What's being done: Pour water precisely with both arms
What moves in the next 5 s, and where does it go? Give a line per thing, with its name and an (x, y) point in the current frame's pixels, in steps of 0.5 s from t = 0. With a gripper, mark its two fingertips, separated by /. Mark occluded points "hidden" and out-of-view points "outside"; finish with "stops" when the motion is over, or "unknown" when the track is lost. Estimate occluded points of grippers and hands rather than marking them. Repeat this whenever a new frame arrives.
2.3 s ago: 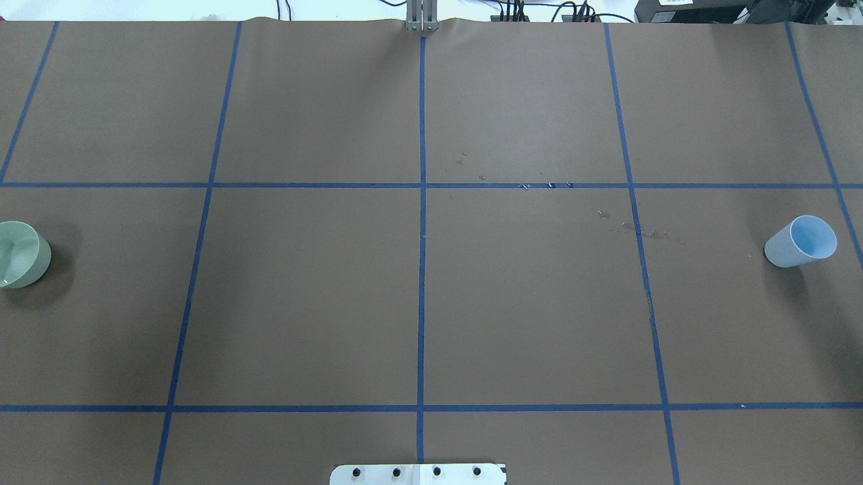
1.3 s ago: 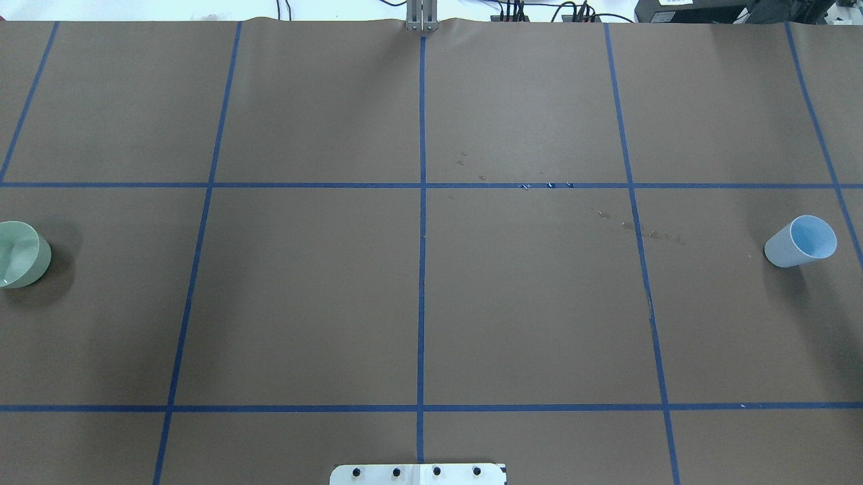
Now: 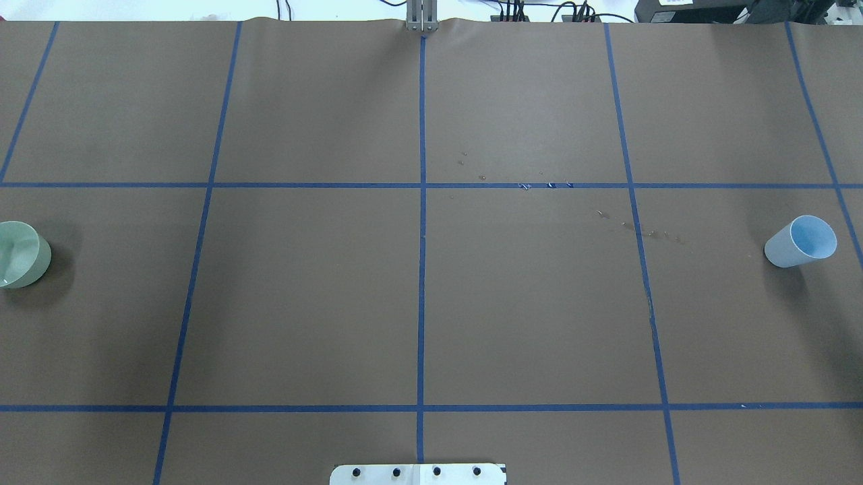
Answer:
pale green bowl: (19, 255) (19, 255) (19, 255) (19, 255) (19, 255) (19, 255) (25, 264) (51, 205) (167, 180) (325, 183) (390, 189)
robot's left gripper: outside outside outside outside outside outside outside (12, 227)/(13, 227) (120, 136)/(122, 136) (307, 187)/(309, 187) (388, 212)/(389, 211)

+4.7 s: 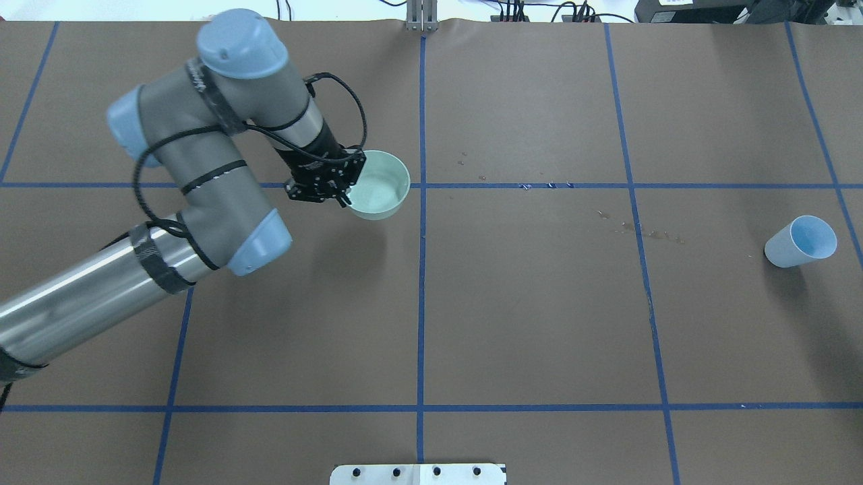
pale green bowl: (376, 185) (396, 191) (417, 196) stops
robot's left gripper: (340, 201)/(341, 200) (394, 213)/(396, 212) (394, 214)/(398, 212) (366, 178)/(401, 159) (313, 158)/(365, 133) (274, 171)/(331, 148) (266, 175)/(324, 151) (262, 178)/(319, 155) (258, 181)/(315, 158) (257, 182)/(314, 159) (253, 184)/(310, 162)
robot's right gripper: outside outside outside outside outside outside (819, 265)/outside (796, 278)/(850, 284) (795, 281)/(850, 286) (796, 278)/(851, 281) (797, 273)/(852, 275)

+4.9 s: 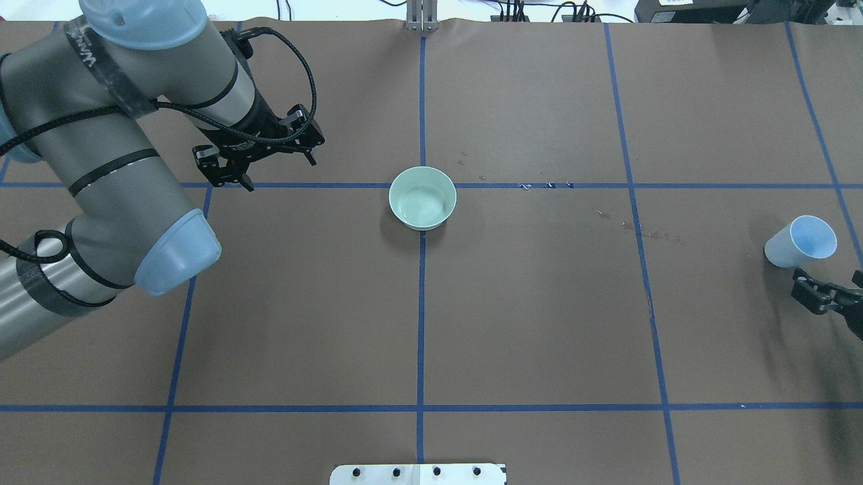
light blue cup: (801, 241) (801, 241) (801, 241) (801, 241) (801, 241) (801, 241) (801, 241) (801, 241) (801, 240) (803, 231) (804, 222)
robot's right gripper: (797, 273)/(852, 275) (793, 269)/(848, 270) (787, 268)/(841, 267) (775, 268)/(827, 266) (770, 268)/(822, 265) (768, 267)/(820, 264) (776, 261)/(829, 258) (773, 253)/(826, 250) (766, 242)/(819, 239) (766, 238)/(818, 235) (774, 230)/(813, 227)

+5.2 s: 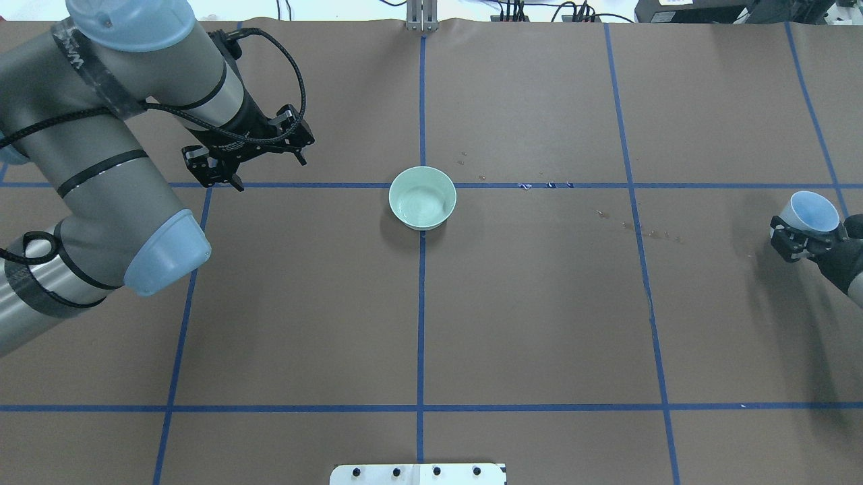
light blue cup: (805, 218) (743, 165) (656, 119) (567, 139) (511, 176) (479, 202) (464, 207) (456, 206) hidden hidden (469, 191)
robot's left gripper: (243, 184)/(300, 161) (194, 184)/(254, 167) (123, 169)/(187, 161) (78, 154)/(144, 150) (55, 157)/(121, 155) (28, 156)/(96, 155) (19, 153)/(86, 152) (14, 152)/(82, 151) (2, 146)/(70, 146) stops
robot's right gripper: (773, 219)/(810, 215) (721, 173)/(755, 163) (619, 127)/(650, 106) (531, 156)/(558, 130) (495, 199)/(520, 169) (465, 223)/(488, 190) (448, 223)/(469, 190) (448, 222)/(467, 190) (448, 217)/(468, 183) (453, 212)/(472, 177) (467, 213)/(482, 175)

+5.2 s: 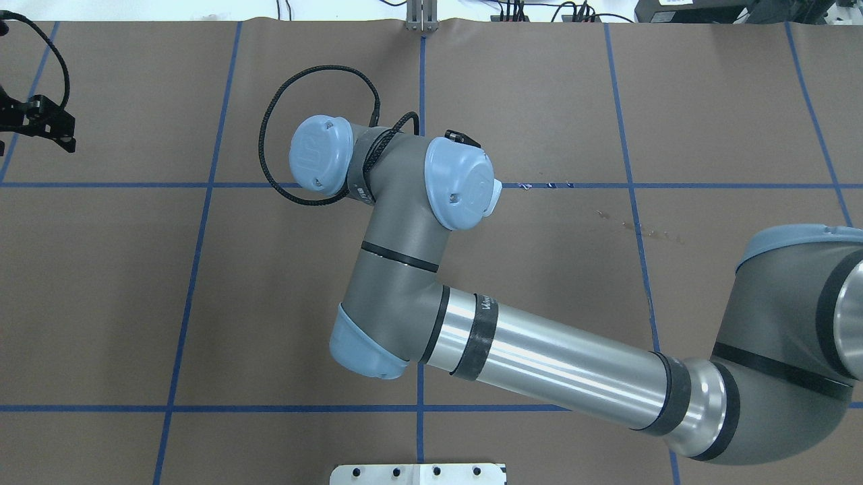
light blue cup: (469, 191) hidden hidden (545, 174) (695, 168) (811, 185) (804, 216) (796, 235) (794, 246) (793, 250) (792, 255)
robot's left gripper: (4, 149)/(70, 146) (5, 148)/(70, 146) (6, 141)/(72, 138) (10, 135)/(76, 132) stops
robot's right gripper: (467, 212)/(480, 173) (452, 209)/(465, 169) (444, 214)/(463, 176) (501, 186)/(535, 159) (683, 178)/(727, 169) (782, 184)/(825, 184) (769, 218)/(811, 218) (765, 235)/(807, 233) (765, 245)/(806, 243) (763, 248)/(805, 245) (758, 249)/(811, 246)

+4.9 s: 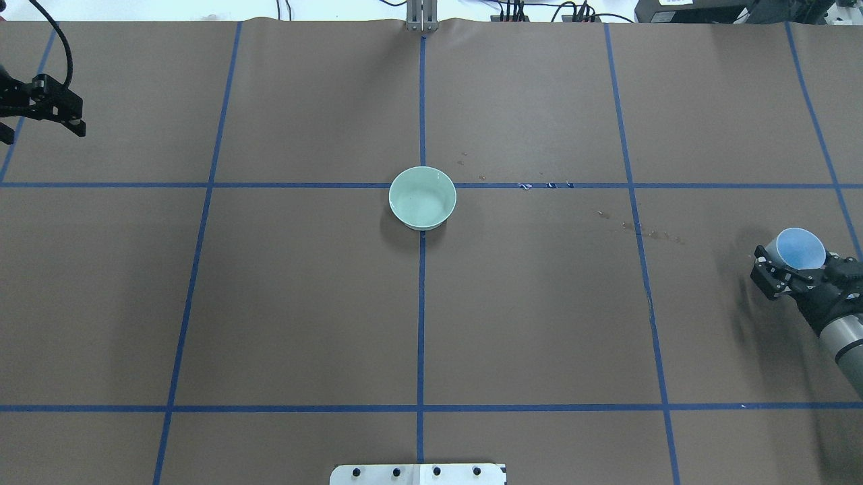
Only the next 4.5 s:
pale green bowl: (422, 198) (422, 198) (422, 198) (422, 198) (422, 198) (422, 198) (422, 198) (422, 198) (422, 198) (411, 168)
robot's left gripper: (14, 137)/(80, 131) (14, 137)/(80, 130) (16, 135)/(82, 129) (34, 121)/(99, 115) (129, 101)/(190, 91) (263, 159)/(316, 146) (348, 197)/(397, 185) (371, 201)/(415, 191) (385, 208)/(405, 204) (389, 186)/(390, 186)
robot's right gripper: (758, 250)/(811, 246) (770, 251)/(823, 244) (774, 244)/(828, 233) (815, 204)/outside outside outside outside stops

